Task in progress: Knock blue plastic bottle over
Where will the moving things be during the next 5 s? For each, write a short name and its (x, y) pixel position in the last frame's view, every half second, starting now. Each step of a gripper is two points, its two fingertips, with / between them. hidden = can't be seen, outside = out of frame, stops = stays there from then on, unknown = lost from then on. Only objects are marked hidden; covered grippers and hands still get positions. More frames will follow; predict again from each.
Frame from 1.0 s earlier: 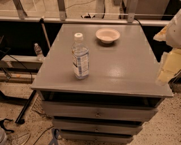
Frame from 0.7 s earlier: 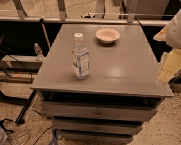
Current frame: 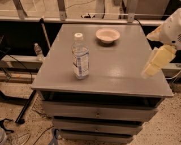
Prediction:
clear plastic bottle with blue label: (80, 58) (80, 58) (80, 58) (80, 58) (80, 58) (79, 58) (77, 57) (75, 55) (78, 49) (78, 50) (77, 54)
robot gripper with yellow fingers: (144, 76)/(147, 37) (123, 69)/(129, 35) (107, 70)/(114, 37) (93, 74)/(102, 41) (81, 78)/(90, 45) (75, 72)/(84, 49) (71, 66)/(78, 52) (70, 61)/(74, 52) (73, 57)/(76, 49) (74, 59)/(76, 51) (75, 62)/(76, 54)

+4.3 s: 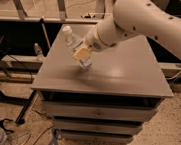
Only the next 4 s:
clear plastic bottle with blue label: (78, 49) (77, 53) (76, 57) (75, 59) (75, 60) (74, 61) (74, 61) (77, 64) (78, 68)
robot gripper with yellow fingers: (74, 57)/(76, 50) (75, 61)/(76, 53) (76, 65)/(76, 56) (76, 68)/(76, 58) (76, 69)/(75, 59) (75, 69)/(75, 59) (75, 69)/(75, 59) (83, 73)/(82, 53) (92, 74)/(91, 51)

